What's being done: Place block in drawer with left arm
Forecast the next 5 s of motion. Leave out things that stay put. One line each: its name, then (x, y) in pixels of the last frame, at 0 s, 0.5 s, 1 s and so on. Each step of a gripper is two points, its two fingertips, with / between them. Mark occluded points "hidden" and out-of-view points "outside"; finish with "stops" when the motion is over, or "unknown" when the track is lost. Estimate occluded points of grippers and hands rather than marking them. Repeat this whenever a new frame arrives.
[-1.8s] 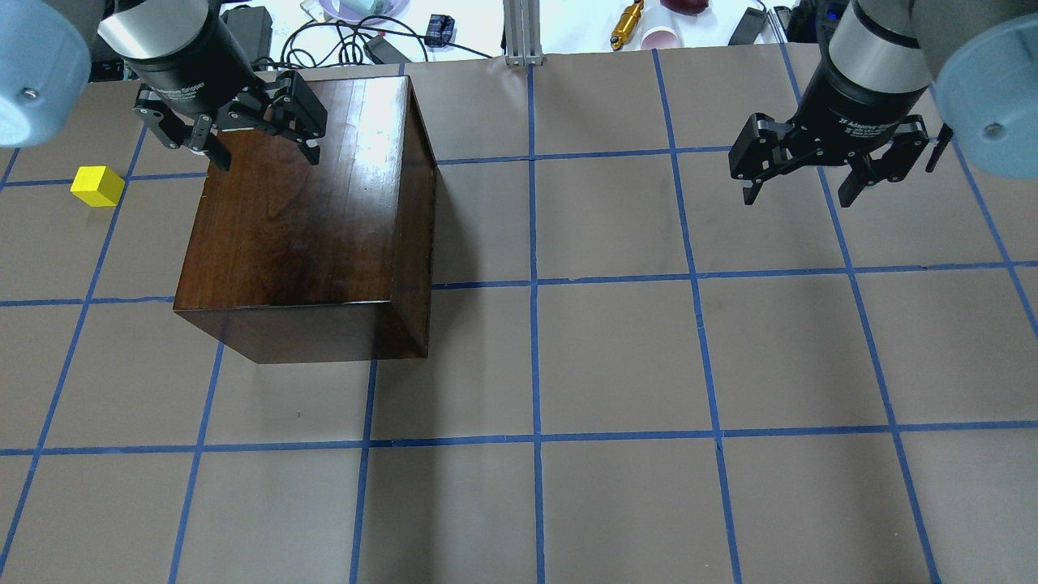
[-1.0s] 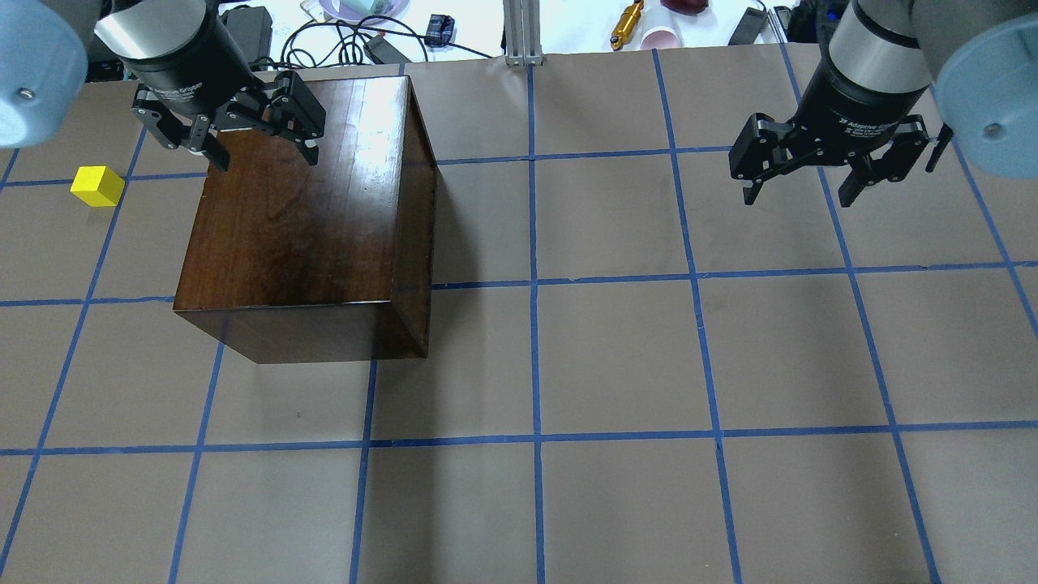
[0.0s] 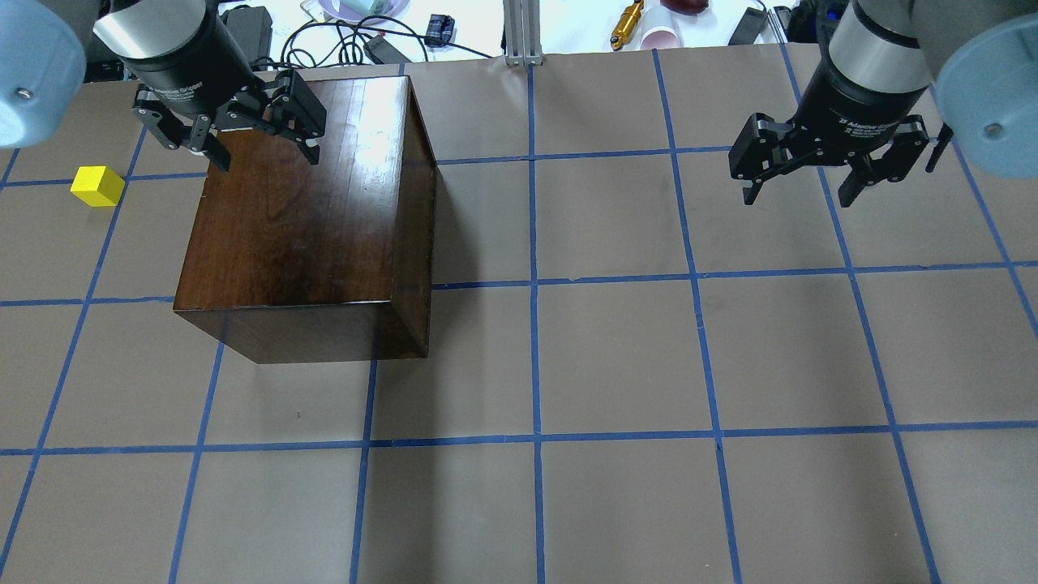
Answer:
robot's left gripper: (233, 165)/(316, 158) (230, 167)/(314, 160) (229, 171)/(312, 163) (211, 167)/(291, 156) (149, 165)/(221, 155) (90, 168)/(152, 163) (99, 193)/(151, 186) (131, 206)/(173, 194) (158, 218)/(195, 202) (173, 226)/(208, 210) (181, 232)/(216, 215)

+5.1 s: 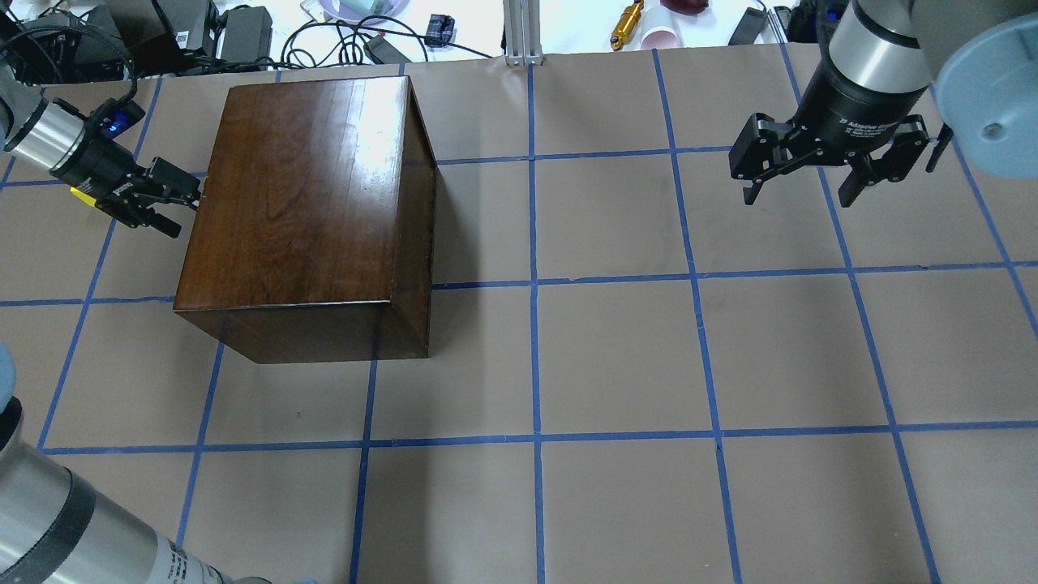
wooden drawer with metal handle: hidden hidden hidden (277, 216) (259, 218) (242, 219) (224, 221) stops
robot's left gripper: (184, 233)/(219, 216) (188, 234)/(222, 217) (187, 231)/(215, 219) (167, 227)/(197, 218) (143, 230)/(175, 221) (123, 235)/(156, 229) (99, 239)/(134, 233) (82, 239)/(121, 234) (53, 219)/(104, 212) (18, 194)/(74, 191) (14, 173)/(69, 172)

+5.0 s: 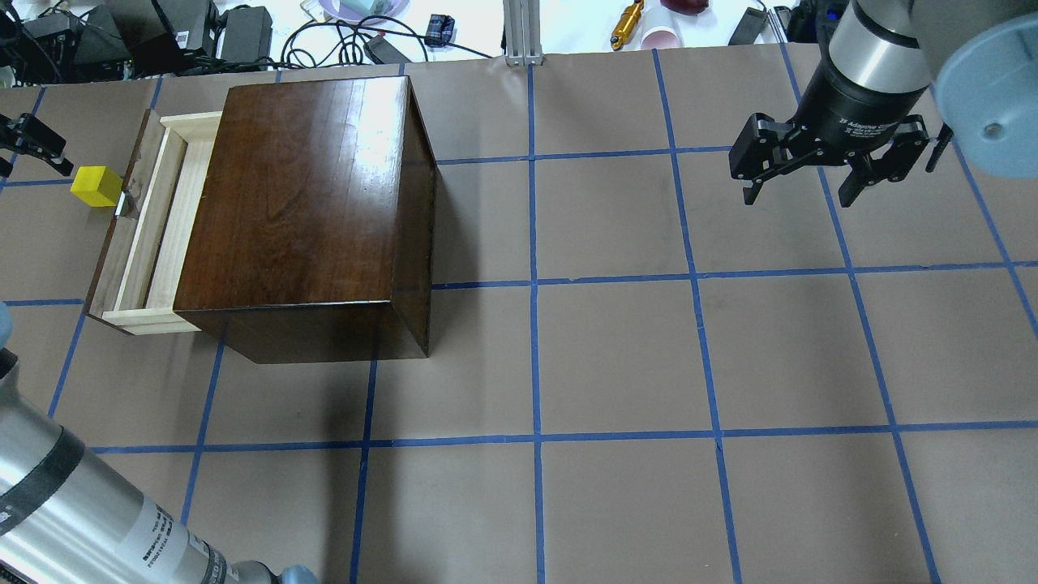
yellow block: (97, 187) (97, 187) (97, 187) (97, 187) (97, 187) (97, 187) (96, 186) (76, 172) (51, 157) (55, 158) (108, 171)
robot's left gripper: (14, 173)/(69, 172) (23, 163)/(75, 163) (38, 166)/(88, 166) (56, 174)/(104, 176) (68, 181)/(113, 183) (77, 186)/(115, 187) (84, 187)/(110, 188) (65, 175)/(93, 176) (28, 156)/(59, 157) (36, 159)/(69, 160) (86, 176)/(123, 173)

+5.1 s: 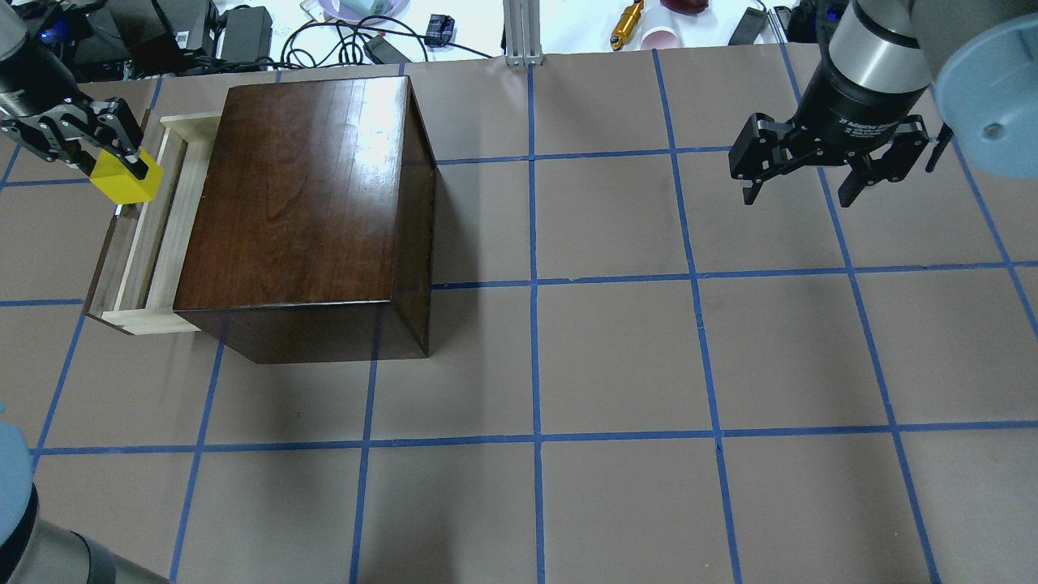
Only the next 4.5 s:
yellow block: (125, 175) (163, 195) (175, 210) stops
robot's left gripper: (105, 180)/(142, 175) (150, 200)/(186, 195) (162, 208)/(198, 204) (133, 197)/(196, 189) (94, 180)/(164, 172) (37, 160)/(120, 152) (74, 176)/(159, 166) (183, 162)/(268, 149) (214, 155)/(297, 145) (214, 154)/(298, 145)

